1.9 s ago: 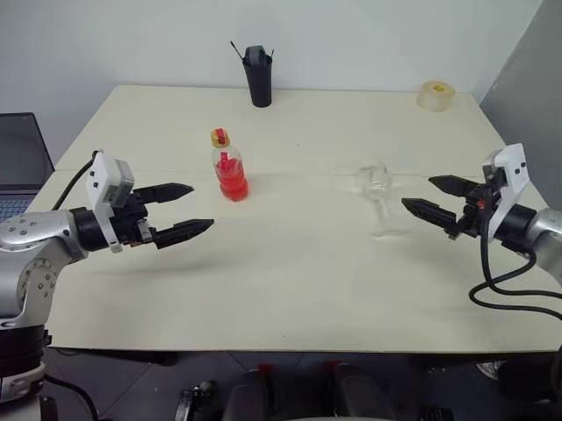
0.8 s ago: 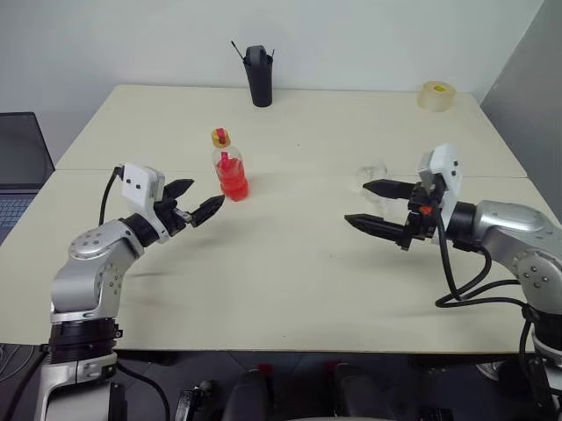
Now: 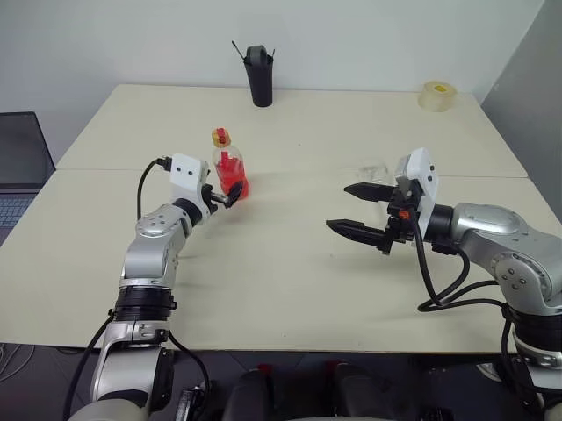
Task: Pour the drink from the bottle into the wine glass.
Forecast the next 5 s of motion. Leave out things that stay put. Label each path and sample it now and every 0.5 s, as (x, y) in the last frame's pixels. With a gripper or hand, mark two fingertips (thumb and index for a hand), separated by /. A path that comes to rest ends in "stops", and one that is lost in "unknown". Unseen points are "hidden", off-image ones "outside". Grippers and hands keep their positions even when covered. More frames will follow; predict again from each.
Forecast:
plastic bottle of red drink: (230, 169) (230, 169) (230, 169) (233, 168) (287, 177) (312, 199) (321, 205) (326, 214) (332, 221) (336, 225) (340, 220)
yellow bottle cap: (220, 138) (220, 138) (220, 138) (225, 137) (286, 146) (317, 164) (328, 170) (333, 179) (339, 187) (345, 192) (350, 187)
left gripper: (207, 172)/(242, 182) (212, 169)/(251, 175) (215, 168)/(256, 171) (221, 165)/(250, 165) (277, 174)/(303, 184) (310, 192)/(333, 208) (320, 198)/(342, 215) (327, 205)/(347, 223) (335, 210)/(353, 230) (340, 213)/(357, 234) (342, 210)/(360, 230)
right gripper: (326, 222)/(343, 189) (324, 223)/(342, 189) (322, 223)/(342, 189) (323, 224)/(343, 191) (311, 189)/(336, 158) (304, 174)/(335, 149) (309, 168)/(328, 155) (317, 179)/(326, 165) (326, 179)/(333, 147) (332, 173)/(349, 130) (309, 187)/(347, 158)

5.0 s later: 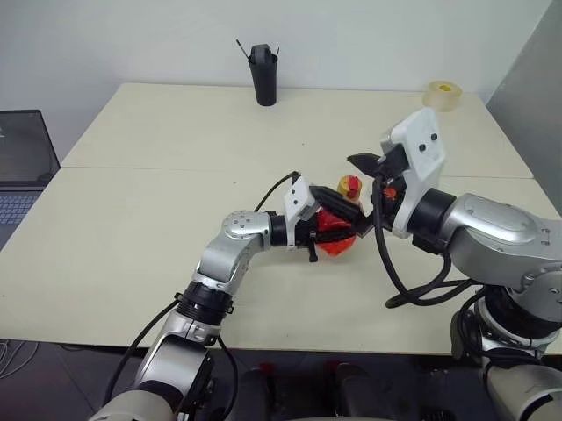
yellow bottle cap: (350, 187) (348, 187) (351, 179) (355, 183) (357, 188) (360, 188) (361, 186) (357, 184) (354, 182) (355, 181) (345, 198)
right gripper: (309, 187)/(347, 158) (333, 184)/(364, 168) (339, 183)/(360, 169) (353, 192)/(361, 171) (374, 190)/(371, 150) (332, 187)/(360, 151) (330, 182)/(364, 154) (373, 188)/(407, 164) (347, 190)/(378, 163) (325, 179)/(354, 154) (333, 181)/(362, 155)

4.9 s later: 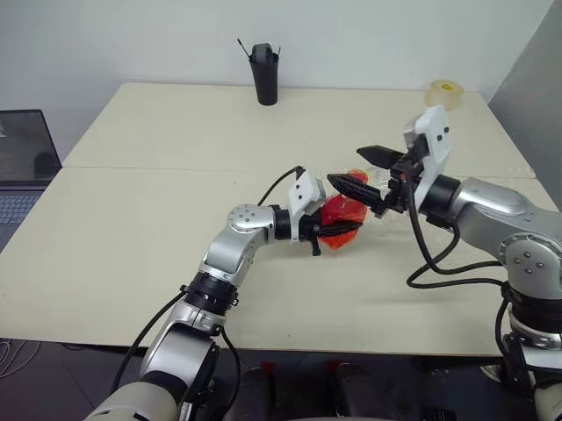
plastic bottle of red drink: (344, 213) (342, 213) (337, 210) (271, 169) (232, 168) (204, 181) (182, 190) stops
yellow bottle cap: (357, 180) (298, 272) (274, 351) (321, 368) (339, 365) (347, 360) (355, 357) hidden hidden hidden hidden
left gripper: (346, 203)/(364, 224) (344, 204)/(361, 224) (338, 202)/(357, 221) (262, 164)/(287, 172) (220, 167)/(247, 170) (191, 181)/(220, 181) (155, 194)/(197, 192) (180, 219)/(215, 223) (257, 222)/(283, 249) (280, 215)/(304, 246) (283, 214)/(306, 245)
right gripper: (327, 175)/(356, 150) (360, 202)/(389, 175) (364, 208)/(392, 179) (326, 211)/(351, 182) (305, 216)/(329, 187) (291, 222)/(314, 192) (282, 227)/(303, 196) (298, 225)/(318, 194) (352, 193)/(381, 179) (374, 198)/(402, 186) (382, 198)/(397, 190)
human hand: outside outside outside outside outside outside (376, 383)/(357, 360) (416, 412)/(409, 400) outside outside outside

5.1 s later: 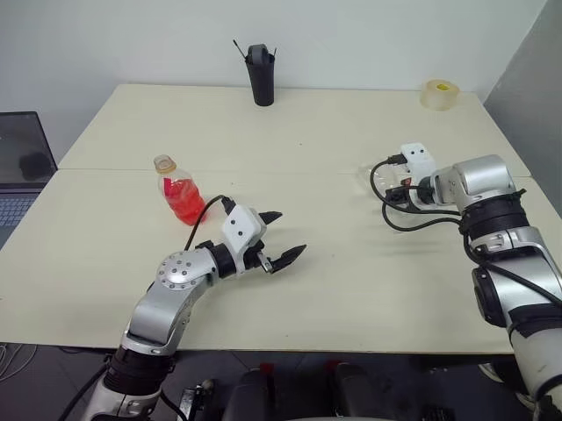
plastic bottle of red drink: (182, 190) (177, 192) (177, 192) (186, 192) (196, 194) (191, 198) (186, 195) stops
clear wine glass: (381, 190) (319, 142) (282, 165) (323, 176) (339, 192) (362, 204) (321, 195) (305, 195) stops
left gripper: (283, 214)/(306, 245) (267, 200)/(293, 227) (255, 200)/(283, 224) (259, 195)/(285, 221) (260, 195)/(286, 221) (264, 196)/(289, 222) (258, 210)/(279, 240) (251, 211)/(274, 240) (238, 207)/(265, 229) (190, 206)/(228, 213) (156, 206)/(200, 206)
right gripper: (384, 197)/(395, 190) (320, 164)/(330, 159) (284, 182)/(293, 178) (321, 192)/(333, 189) (336, 207)/(349, 203) (346, 218)/(357, 218) (309, 211)/(320, 209) (294, 211)/(305, 209) (296, 223)/(314, 208) (336, 200)/(357, 170) (343, 180)/(359, 143)

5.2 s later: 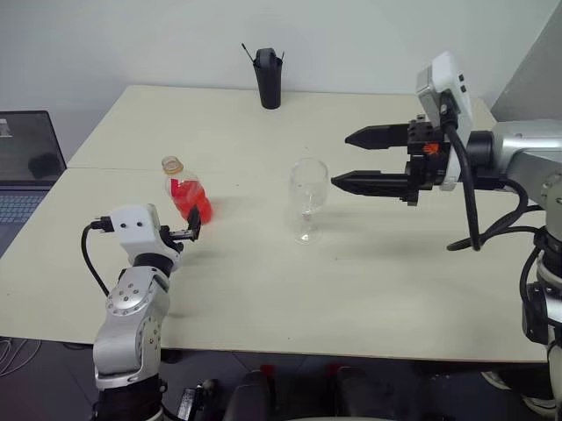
plastic bottle of red drink: (186, 190) (186, 190) (188, 182) (204, 141) (250, 115) (273, 116) (287, 123) (287, 125) (284, 121) (280, 119) (275, 117)
left gripper: (152, 206)/(196, 206) (165, 195)/(204, 195) (176, 174)/(205, 173) (192, 135)/(218, 138) (240, 102)/(259, 123) (278, 98)/(278, 124) (304, 108)/(293, 132) (304, 112)/(293, 134) (302, 108)/(291, 131) (298, 107)/(287, 129) (293, 104)/(281, 127)
right gripper: (330, 180)/(344, 140) (327, 179)/(343, 139) (327, 183)/(344, 144) (347, 207)/(365, 169) (367, 221)/(391, 184) (369, 226)/(398, 190) (367, 226)/(397, 192) (367, 226)/(398, 193) (365, 227)/(395, 192) (362, 228)/(392, 193) (361, 228)/(391, 195)

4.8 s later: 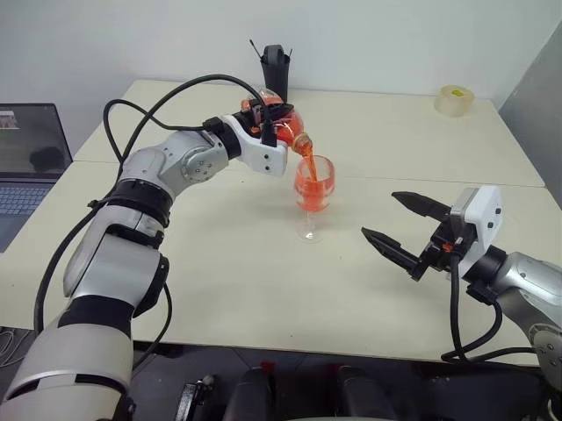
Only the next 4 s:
plastic bottle of red drink: (276, 118) (274, 115) (273, 114) (274, 111) (235, 128) (199, 180) (191, 185) stops
clear wine glass: (314, 197) (314, 197) (314, 197) (314, 197) (302, 196) stops
left gripper: (294, 106)/(282, 128) (292, 102)/(280, 125) (292, 101)/(279, 124) (290, 95)/(280, 119) (224, 118)/(251, 124) (182, 175)/(212, 174) (167, 179)/(208, 180) (163, 159)/(203, 167) (187, 107)/(224, 136)
right gripper: (361, 228)/(392, 194) (361, 229)/(391, 196) (360, 227)/(390, 192) (360, 225)/(390, 191) (344, 202)/(372, 165) (306, 175)/(335, 145) (300, 189)/(326, 158) (313, 192)/(336, 160) (346, 199)/(365, 165)

